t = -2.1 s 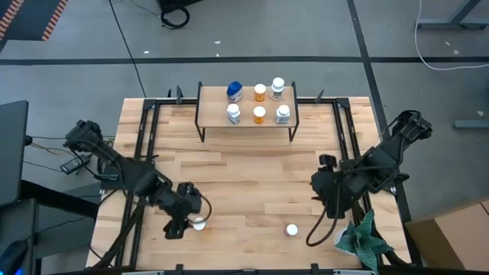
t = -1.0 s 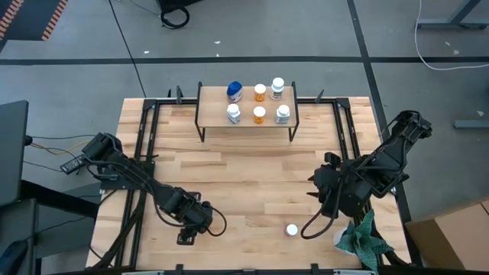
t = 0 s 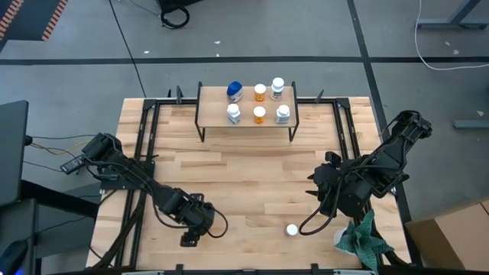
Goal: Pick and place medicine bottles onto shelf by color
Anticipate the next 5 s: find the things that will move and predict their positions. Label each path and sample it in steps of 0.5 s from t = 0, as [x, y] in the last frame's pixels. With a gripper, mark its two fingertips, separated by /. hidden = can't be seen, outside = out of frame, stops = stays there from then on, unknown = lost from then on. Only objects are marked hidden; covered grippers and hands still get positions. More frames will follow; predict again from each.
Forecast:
robot's left gripper: [202, 217]/[199, 236] [203, 218]/[200, 237] [203, 219]/[201, 235] [201, 223]/[200, 235] [202, 210]/[200, 222] [216, 169]/[217, 181] [209, 116]/[212, 127] [206, 87]/[211, 97] stops
robot's right gripper: [306, 191]/[308, 179] [306, 192]/[308, 179] [306, 192]/[308, 179] [306, 192]/[308, 179] [306, 191]/[308, 179] [305, 190]/[308, 178] [305, 187]/[307, 175] [301, 176]/[305, 164] [297, 164]/[301, 153] stops

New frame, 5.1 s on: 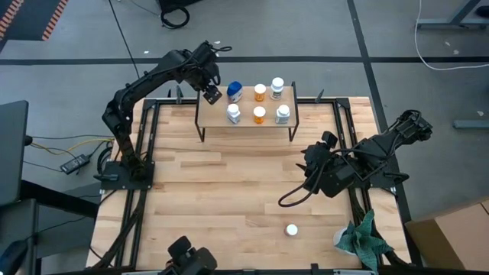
robot's left gripper: [207, 87]/[214, 95] [208, 87]/[215, 95] [210, 90]/[216, 98] [209, 90]/[216, 98] [207, 88]/[216, 98] [206, 86]/[214, 97] [206, 77]/[216, 88] [247, 130]/[249, 146] [280, 179]/[280, 197] [264, 199]/[265, 217] [231, 177]/[235, 193]
robot's right gripper: [297, 164]/[301, 153] [297, 164]/[301, 153] [297, 164]/[301, 153] [297, 164]/[301, 153] [297, 164]/[301, 153] [297, 164]/[301, 153] [297, 165]/[302, 154] [310, 195]/[313, 184] [323, 216]/[327, 206] [306, 247]/[306, 232] [291, 242]/[295, 224]

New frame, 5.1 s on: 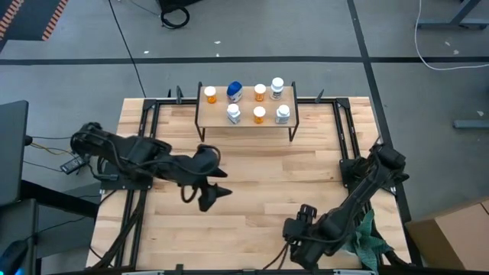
robot's left gripper: [228, 175]/[233, 191] [215, 182]/[217, 200] [213, 184]/[216, 202] [213, 184]/[216, 202] [208, 182]/[211, 199] [193, 169]/[196, 184] [190, 167]/[193, 179] [190, 168]/[193, 179] [191, 169]/[194, 179] [192, 162]/[196, 174] [209, 152]/[212, 167]
robot's right gripper: [291, 243]/[295, 225] [288, 234]/[296, 220] [287, 236]/[295, 223] [288, 234]/[294, 225] [284, 234]/[288, 226] [251, 198]/[255, 190] [243, 174]/[247, 167] [239, 176]/[242, 169] [238, 177]/[242, 168] [243, 180]/[249, 167] [269, 179]/[277, 164]

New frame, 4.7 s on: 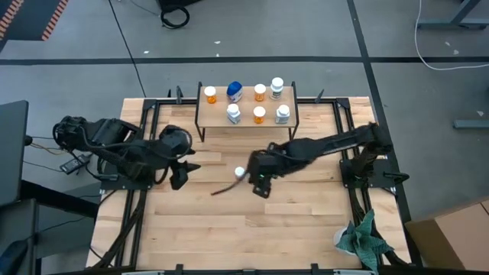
robot's left gripper: [195, 154]/[200, 167] [223, 158]/[224, 174] [239, 163]/[240, 179] [240, 164]/[242, 180] [239, 161]/[242, 176] [241, 162]/[244, 177] [240, 163]/[243, 177] [241, 166]/[243, 179] [241, 168]/[243, 177] [230, 162]/[233, 171] [221, 136]/[225, 145]
robot's right gripper: [254, 180]/[260, 166] [279, 177]/[288, 163] [288, 181]/[298, 167] [290, 176]/[300, 162] [289, 172]/[300, 158] stops

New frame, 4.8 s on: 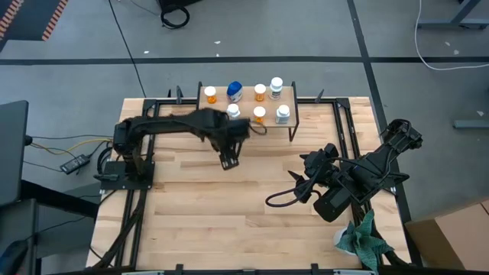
robot's left gripper: [227, 148]/[230, 156] [213, 117]/[217, 125] [211, 104]/[216, 109] [205, 104]/[208, 111] [212, 99]/[212, 112] [215, 104]/[214, 118] [215, 108]/[214, 120] [214, 108]/[213, 120] [211, 115]/[210, 125] [210, 115]/[209, 123] [210, 110]/[211, 120]
robot's right gripper: [289, 171]/[300, 157] [290, 169]/[301, 154] [289, 167]/[300, 154] [289, 168]/[300, 154] [289, 167]/[300, 153] [289, 167]/[300, 153] [288, 163]/[300, 150] [288, 163]/[300, 150] [288, 163]/[300, 150] [288, 163]/[300, 150] [284, 155]/[297, 144]

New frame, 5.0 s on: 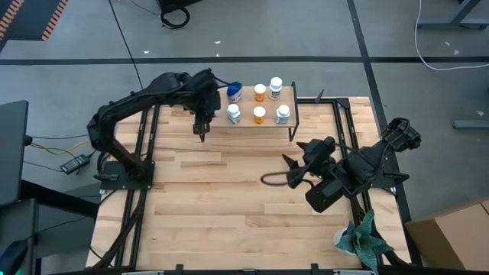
pink-labelled bottle with white cap: hidden [226, 118] [231, 125] [236, 133] [241, 141] [241, 141] [241, 134] [239, 119] [235, 103] [234, 99] [237, 96]
robot's left gripper: [210, 110]/[211, 120] [229, 115]/[232, 125] [235, 137]/[237, 147] [243, 138]/[245, 148] [246, 141]/[247, 153] [245, 143]/[246, 155] [235, 132]/[237, 148] [214, 101]/[219, 118] [213, 90]/[218, 110] [218, 86]/[225, 111] [213, 87]/[220, 112]
robot's right gripper: [284, 155]/[297, 144] [255, 144]/[267, 135] [241, 139]/[250, 133] [237, 145]/[245, 139] [239, 144]/[246, 138] [240, 142]/[245, 138] [242, 136]/[248, 132] [244, 115]/[248, 114] [242, 97]/[242, 100] [242, 94]/[242, 96] [249, 88]/[248, 90]

